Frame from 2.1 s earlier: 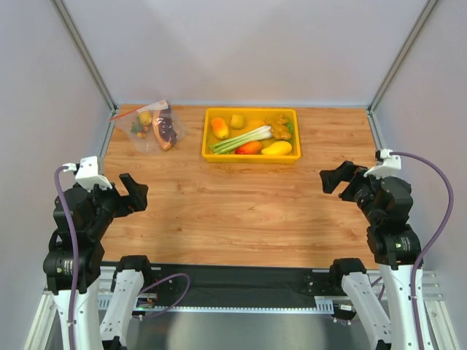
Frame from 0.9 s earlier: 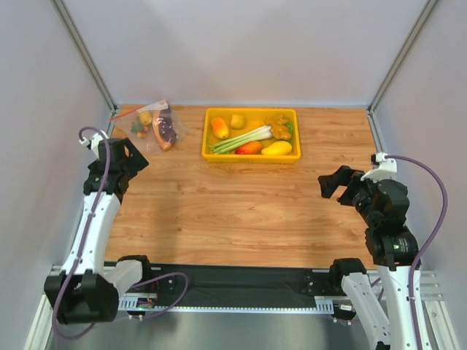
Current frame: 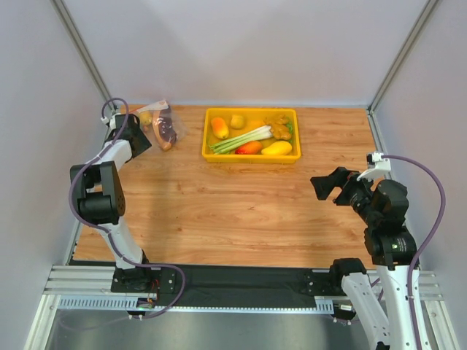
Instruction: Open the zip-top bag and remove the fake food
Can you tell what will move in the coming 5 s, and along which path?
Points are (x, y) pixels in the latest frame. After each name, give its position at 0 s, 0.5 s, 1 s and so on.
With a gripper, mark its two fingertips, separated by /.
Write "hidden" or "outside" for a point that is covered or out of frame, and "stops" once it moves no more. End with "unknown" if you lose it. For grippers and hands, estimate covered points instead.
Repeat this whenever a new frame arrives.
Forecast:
clear zip-top bag with fake food: (150, 128) (153, 139) (156, 152) (165, 168) (182, 190) (196, 199) (200, 200) (210, 200) (225, 200) (231, 200) (230, 200)
robot's left gripper: (130, 156)/(144, 147) (141, 148)/(141, 148) (146, 155)/(146, 155) (169, 174)/(169, 174) (183, 197)/(183, 197) (205, 208)/(205, 208) (209, 208)/(209, 208) (192, 194)/(210, 193) (184, 212)/(204, 210) (191, 223)/(207, 219) (208, 219)/(208, 219)
robot's right gripper: (312, 178)/(336, 179) (312, 179)/(336, 180) (302, 177)/(324, 176) (254, 199)/(273, 188) (213, 214)/(232, 196) (198, 218)/(211, 201) (205, 215)/(205, 214) (229, 209)/(229, 209) (257, 204)/(257, 204) (261, 205)/(262, 205) (262, 207)/(262, 207)

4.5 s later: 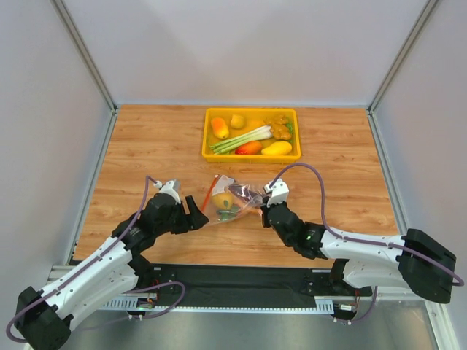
clear zip-top bag with fake food: (231, 200) (230, 200) (229, 200) (228, 201) (225, 203) (222, 204) (228, 200) (236, 197) (236, 199) stops
robot's left gripper: (191, 223)/(207, 219) (208, 219)/(208, 219) (204, 191)/(204, 191) (208, 192)/(208, 192) (214, 195)/(214, 195) (217, 199)/(217, 199) (214, 200)/(220, 201) (196, 191)/(209, 194) (204, 190)/(216, 194) (217, 201)/(224, 204) (220, 204)/(220, 204)
robot's right gripper: (261, 205)/(262, 205) (262, 207)/(262, 207) (257, 205)/(273, 200) (236, 202)/(255, 189) (213, 216)/(229, 197) (216, 203)/(229, 189) (221, 195)/(221, 195) (237, 188)/(237, 188) (240, 189)/(240, 189) (241, 189)/(241, 188) (240, 192)/(253, 183)

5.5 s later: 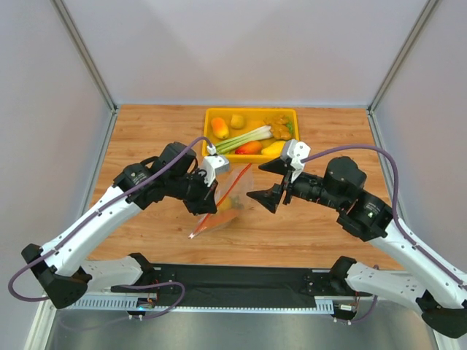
clear zip-top bag with fake food: (225, 203) (223, 216) (224, 228) (228, 235) (233, 237) (235, 231) (238, 226) (242, 221) (244, 224) stops
robot's left gripper: (217, 211)/(217, 211) (215, 222)/(215, 222) (217, 224)/(217, 224) (216, 221)/(216, 222) (209, 190)/(218, 203) (197, 188)/(210, 201) (197, 193)/(212, 206) (208, 198)/(220, 213) (212, 200)/(221, 214) (226, 216)/(228, 223) (227, 218)/(227, 219)
robot's right gripper: (247, 192)/(258, 167) (236, 212)/(239, 185) (224, 230)/(224, 205) (225, 224)/(225, 223) (238, 218)/(238, 218) (242, 209)/(242, 209) (244, 209)/(244, 209) (246, 209)/(246, 209) (248, 211)/(248, 211) (249, 207)/(249, 207) (252, 204)/(257, 193)

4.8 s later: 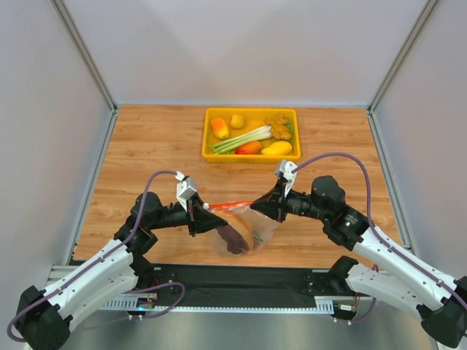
clear zip-top bag with fake food: (242, 227) (250, 229) (250, 235) (249, 237) (249, 238) (249, 238) (247, 231) (241, 224) (236, 217) (228, 212) (220, 208)
robot's left gripper: (227, 219)/(227, 220) (236, 220)/(236, 221) (237, 226)/(238, 228) (238, 229)/(238, 231) (238, 231)/(238, 233) (236, 228)/(236, 230) (234, 225)/(234, 227) (229, 216)/(230, 217) (223, 208)/(225, 210) (209, 199)/(211, 200) (197, 193)/(198, 194)
robot's right gripper: (250, 205)/(251, 203) (247, 195)/(251, 184) (232, 212)/(234, 204) (226, 216)/(228, 210) (225, 214)/(226, 210) (227, 211)/(227, 211) (233, 212)/(233, 211) (243, 210)/(243, 209) (249, 206)/(249, 206) (258, 200)/(258, 200) (265, 197)/(265, 197)

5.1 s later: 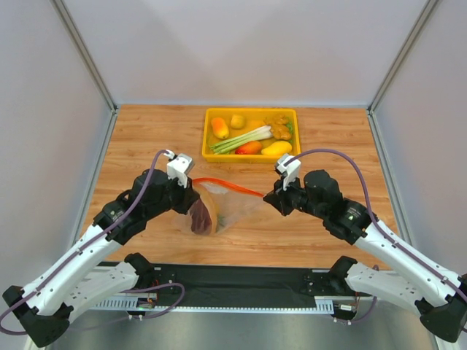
clear zip-top bag with fake food: (217, 206) (220, 212) (227, 227) (230, 232) (229, 231) (227, 229) (226, 226) (225, 225) (226, 226) stops
robot's left gripper: (195, 193)/(197, 194) (203, 200)/(205, 202) (216, 219)/(216, 221) (217, 223)/(218, 225) (217, 222)/(218, 224) (217, 222)/(218, 224) (213, 214)/(214, 217) (213, 215)/(215, 218) (214, 217)/(215, 219) stops
robot's right gripper: (266, 197)/(266, 196) (262, 204)/(271, 194) (247, 193)/(254, 179) (239, 208)/(243, 197) (239, 214)/(241, 204) (234, 219)/(234, 217) (238, 209)/(238, 209) (242, 204)/(242, 204) (239, 214)/(240, 207) (238, 210)/(240, 202) (233, 208)/(236, 200)

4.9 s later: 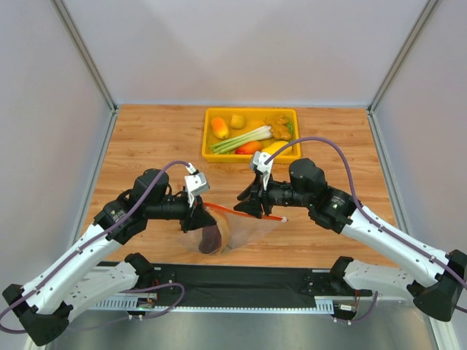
clear zip-top bag with fake food: (227, 228) (227, 228) (227, 229) (227, 229) (226, 230) (225, 228) (235, 220) stops
robot's left gripper: (215, 219)/(216, 221) (215, 219)/(216, 221) (216, 219)/(216, 221) (216, 219)/(217, 221) (216, 219)/(217, 221) (215, 217)/(216, 220) (202, 194)/(213, 206) (204, 189)/(217, 197) (221, 191)/(235, 198) (229, 191)/(244, 197) (232, 192)/(240, 195)
robot's right gripper: (234, 207)/(237, 198) (233, 211)/(235, 202) (231, 213)/(233, 204) (229, 217)/(231, 207) (226, 220)/(228, 209) (225, 217)/(225, 216) (236, 203)/(237, 202) (241, 198)/(242, 198) stops

